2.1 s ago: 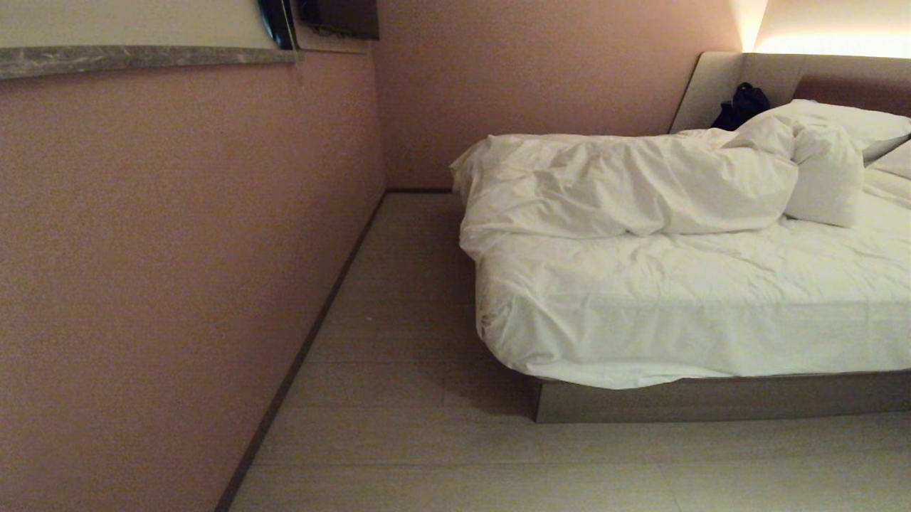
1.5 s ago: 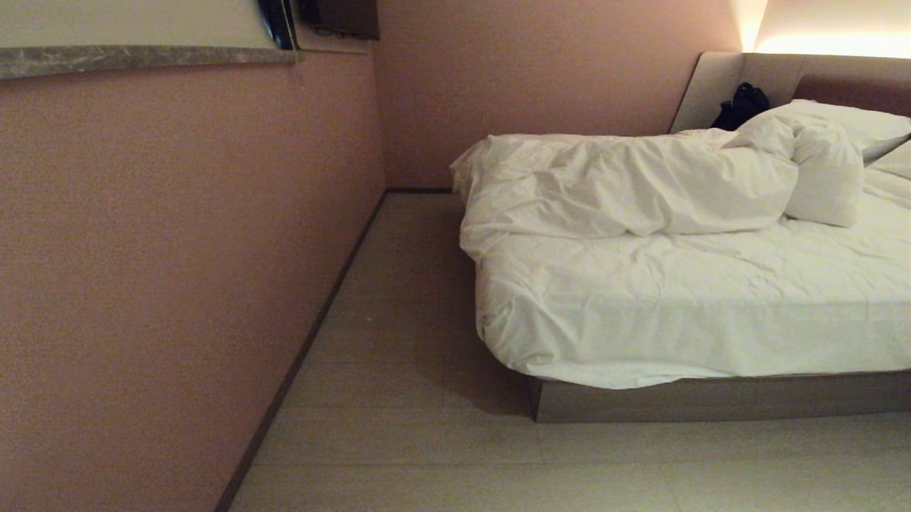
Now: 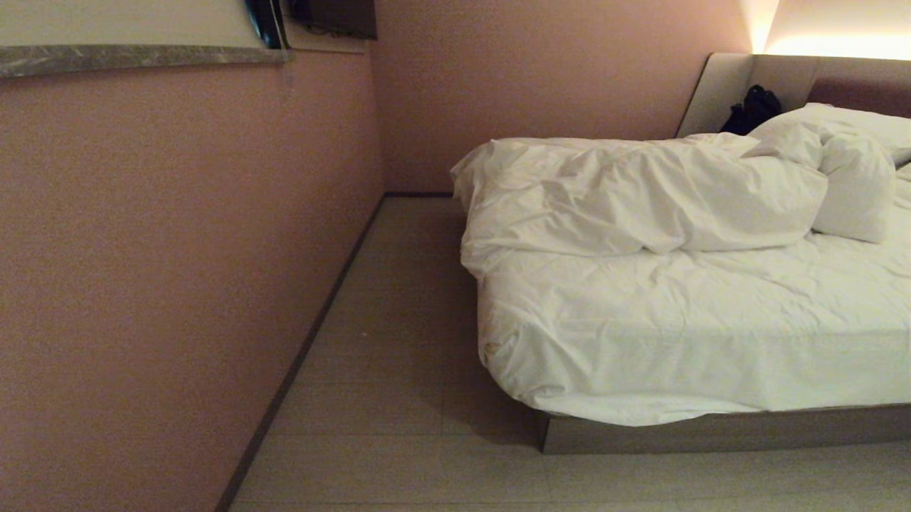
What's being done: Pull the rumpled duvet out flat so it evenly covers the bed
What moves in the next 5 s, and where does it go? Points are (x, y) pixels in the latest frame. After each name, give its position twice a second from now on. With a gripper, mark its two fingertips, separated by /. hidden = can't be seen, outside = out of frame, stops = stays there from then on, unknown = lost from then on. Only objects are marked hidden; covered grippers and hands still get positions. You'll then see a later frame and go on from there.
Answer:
white duvet: (673, 193) (692, 206) (705, 219) (716, 232) (720, 236) (715, 236) (696, 238) (664, 238) (633, 238) (600, 238) (567, 237)

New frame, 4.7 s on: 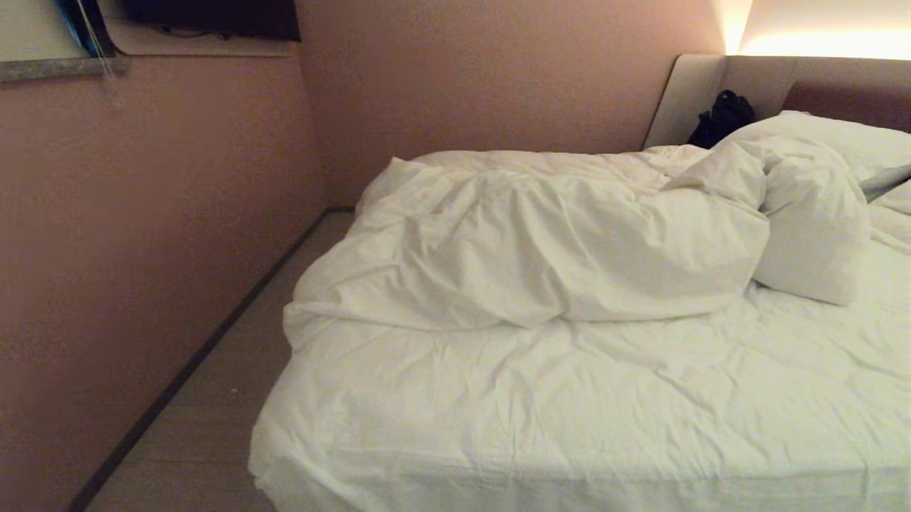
white duvet: (584, 238) (553, 236) (543, 237) stops
robot's left gripper: outside outside outside outside outside (119, 375)/(122, 375) (244, 280)/(245, 279) (279, 271)/(281, 271) (289, 274)/(291, 274) (279, 284)/(308, 279) (272, 290)/(312, 282)

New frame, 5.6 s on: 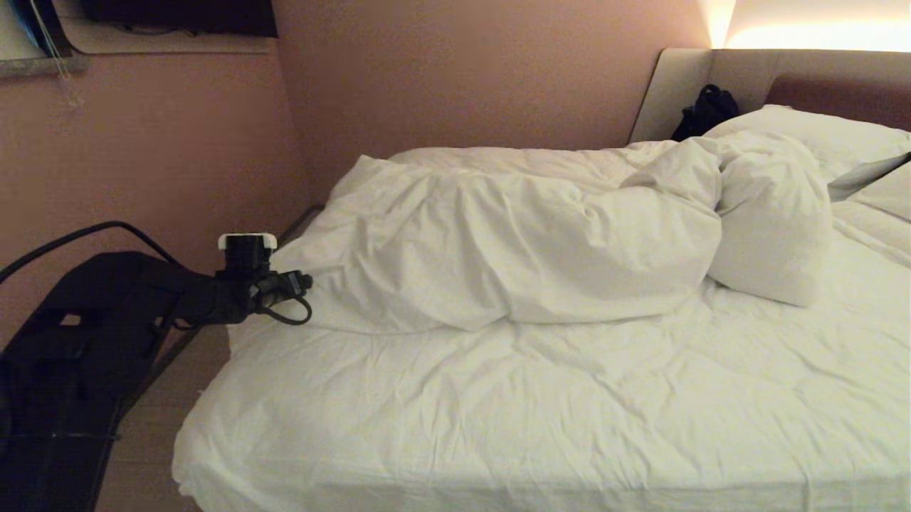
white duvet: (545, 238) (545, 238) (545, 238) (545, 238) (543, 238) (536, 242) (517, 250) (487, 267) (469, 293) (461, 303) (461, 303)
robot's left gripper: (270, 288)/(315, 277) (277, 297)/(322, 284) (284, 299)/(316, 289) (300, 296)/(301, 296) (298, 293)/(300, 292) (280, 288)/(282, 287) (212, 275)/(214, 274) (122, 271)/(124, 270) (52, 288)/(54, 287) (53, 296)/(56, 295) (122, 316)/(146, 305)

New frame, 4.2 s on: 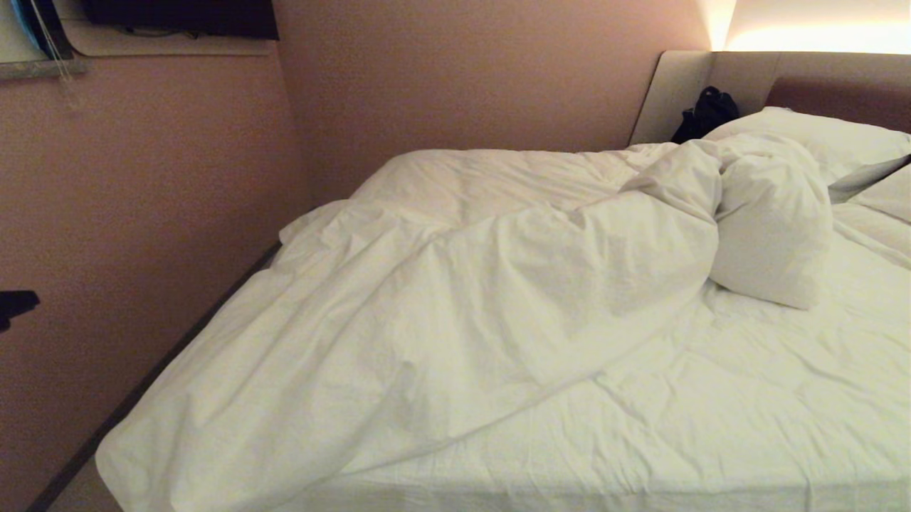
robot's left gripper: (44, 295)/(47, 294) (84, 297)/(87, 295) (141, 338)/(183, 320) (165, 368)/(227, 362) (182, 381)/(248, 376) (199, 387)/(263, 385) (209, 401)/(271, 402) (228, 407)/(264, 408) (235, 411)/(237, 410) (202, 416)/(204, 416) (154, 417)/(156, 417)

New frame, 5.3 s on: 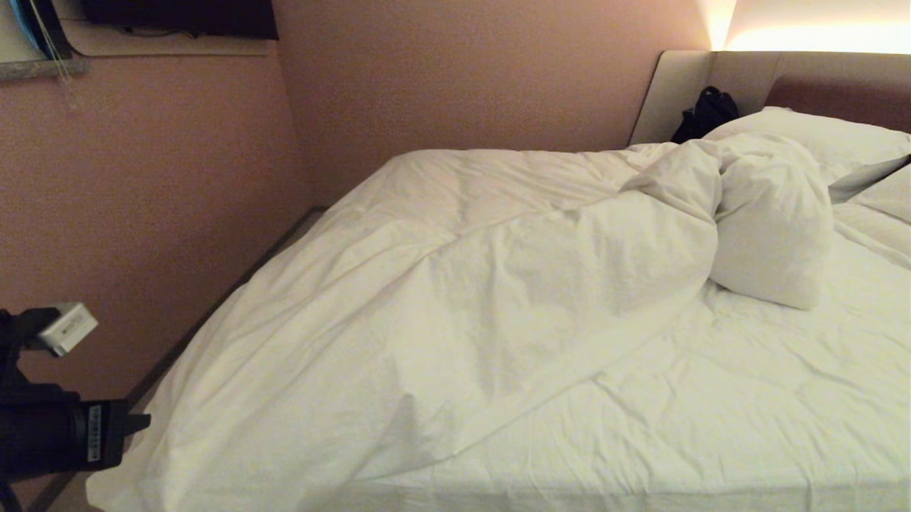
robot's left gripper: (152, 415)/(154, 415) (129, 398)/(132, 398) outside/(2, 380) outside outside outside outside outside outside outside outside

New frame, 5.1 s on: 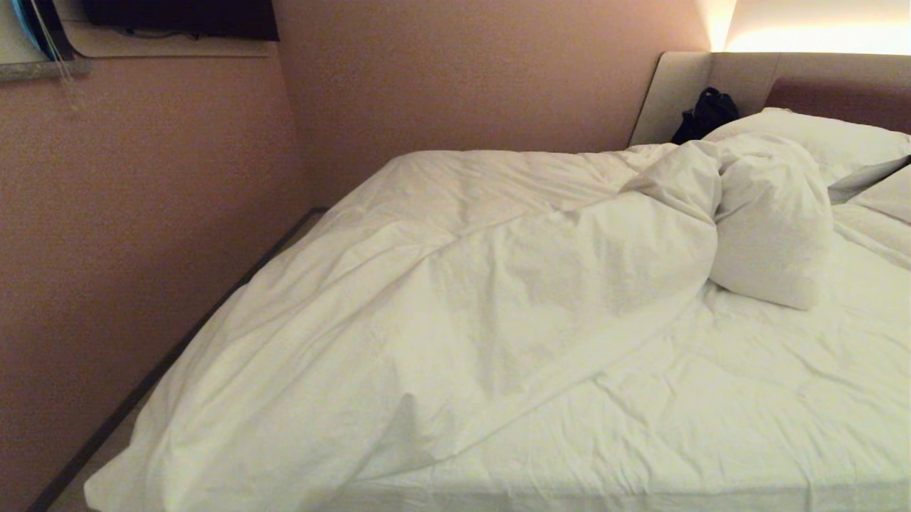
white duvet: (458, 311) (458, 311) (455, 302) (455, 289) (455, 289) (415, 285) (374, 282) (336, 278) (306, 276) (276, 273) (239, 273)

